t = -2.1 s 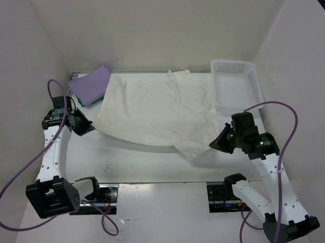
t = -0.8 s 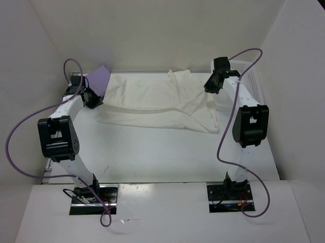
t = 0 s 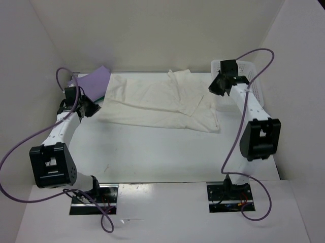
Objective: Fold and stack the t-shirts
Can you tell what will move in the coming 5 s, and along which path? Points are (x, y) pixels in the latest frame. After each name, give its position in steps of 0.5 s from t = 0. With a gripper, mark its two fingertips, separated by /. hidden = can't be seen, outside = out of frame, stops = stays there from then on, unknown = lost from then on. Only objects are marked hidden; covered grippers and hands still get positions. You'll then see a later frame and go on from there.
white t-shirt: (160, 101) (160, 101) (160, 101) (160, 104) (158, 116) (159, 122) (159, 123) (159, 123) (159, 125) stops
robot's left gripper: (99, 108)/(99, 108) (101, 125)/(105, 119) (103, 121)/(103, 121) (97, 124)/(97, 124) (92, 139)/(93, 139) (87, 134)/(91, 128) (119, 128)/(119, 128) (128, 136)/(128, 136) (122, 152)/(122, 152) (123, 136)/(123, 136) (126, 148)/(126, 148)
robot's right gripper: (211, 90)/(211, 90) (216, 125)/(220, 129) (217, 127)/(220, 131) (219, 131)/(219, 131) (219, 140)/(219, 140) (223, 122)/(231, 130) (184, 137)/(184, 137) (169, 144)/(169, 144) (174, 152)/(174, 152) (180, 145)/(180, 145) (182, 145)/(182, 145)

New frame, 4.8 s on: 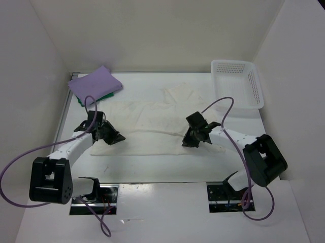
robot's left gripper: (124, 138)/(124, 138) (127, 154)/(127, 153) (129, 151)/(129, 151) (124, 115)/(124, 115) (117, 121)/(117, 120) (116, 124)/(117, 123) (116, 126)/(117, 125) (116, 126)/(117, 125) (116, 125)/(117, 124) (116, 122)/(116, 121) (116, 122)/(117, 121)
robot's right gripper: (183, 144)/(183, 144) (185, 153)/(185, 153) (192, 162)/(192, 162) (190, 137)/(192, 139) (192, 142)/(194, 144) (192, 144)/(194, 146) (190, 143)/(192, 144) (186, 131)/(186, 131) (174, 119)/(175, 120) (176, 117)/(178, 118) (178, 123)/(182, 125)

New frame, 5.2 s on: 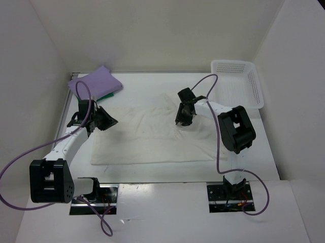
robot's left gripper: (116, 122)/(117, 121) (116, 122)/(117, 121) (113, 111)/(114, 110) (102, 111)/(105, 108) (96, 111)/(102, 107) (97, 109)/(101, 106) (101, 107)/(101, 107) stops
robot's right gripper: (177, 124)/(181, 125) (172, 121)/(177, 123) (170, 107)/(170, 107) (182, 89)/(182, 89) (181, 80)/(185, 82) (183, 85)/(187, 87) (184, 87)/(185, 87) (183, 86)/(186, 87) (182, 86)/(186, 88) (181, 88)/(181, 88) (187, 92)/(187, 92)

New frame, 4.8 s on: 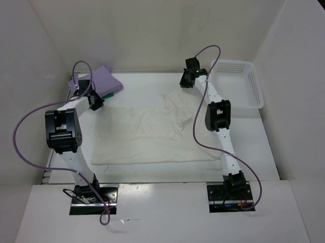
white t-shirt: (160, 132) (160, 132) (158, 135) (158, 140) (159, 142) stops
robot's left gripper: (102, 105)/(102, 105) (100, 106)/(100, 106) (96, 107)/(96, 107) (95, 115)/(95, 115) (95, 123)/(95, 123) (94, 119)/(94, 119) (110, 125)/(110, 124) (112, 127)/(113, 126) (112, 127)/(113, 127) (112, 127)/(113, 126) (125, 120)/(125, 119)
robot's right gripper: (181, 87)/(181, 87) (195, 92)/(195, 92) (206, 110)/(206, 110) (211, 126)/(211, 126) (211, 139)/(211, 139) (211, 135)/(211, 135) (185, 128)/(189, 130) (184, 126)/(187, 128) (182, 128)/(184, 129) (180, 137)/(180, 137) (176, 146)/(177, 146)

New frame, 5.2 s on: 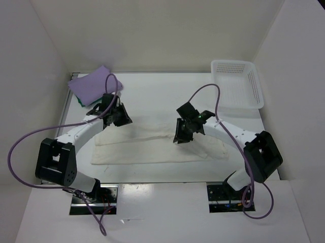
white t-shirt: (160, 142) (160, 142) (160, 142) (160, 142) (160, 142) (160, 142) (159, 142) (157, 140) (155, 137) (151, 132) (147, 127)
robot's left gripper: (131, 122)/(131, 121) (139, 128)/(143, 127) (140, 129)/(145, 128) (140, 129)/(145, 128) (141, 127)/(145, 126) (138, 140)/(142, 139) (126, 135)/(131, 133) (123, 136)/(127, 134) (115, 124)/(118, 122) (120, 127)/(122, 126) (122, 118)/(123, 118)
robot's right gripper: (175, 141)/(178, 142) (179, 136)/(186, 138) (181, 142)/(186, 143) (181, 147)/(181, 147) (175, 152)/(180, 154) (172, 143)/(172, 143) (182, 143)/(184, 144) (188, 128)/(188, 128) (176, 114)/(176, 114) (157, 85)/(157, 85) (153, 115)/(159, 116)

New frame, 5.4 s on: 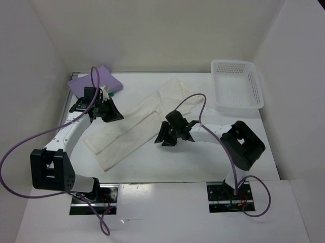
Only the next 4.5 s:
white t-shirt: (144, 123) (146, 125) (150, 128) (156, 132) (155, 130) (145, 122) (142, 121) (146, 120) (150, 120) (154, 119)
robot's left gripper: (123, 118)/(123, 117) (126, 117)/(127, 116) (133, 106)/(140, 104) (153, 100)/(161, 99) (165, 97)/(165, 97) (135, 87)/(137, 86) (131, 96)/(137, 92) (124, 134)/(131, 131) (134, 161)/(141, 159) (134, 170)/(141, 167)
robot's right gripper: (155, 142)/(161, 144) (148, 136)/(148, 136) (164, 143)/(164, 143) (173, 141)/(177, 143) (173, 139)/(177, 141) (170, 141)/(177, 144) (154, 156)/(162, 158) (173, 146)/(174, 146) (181, 153)/(187, 156) (180, 160)/(184, 162)

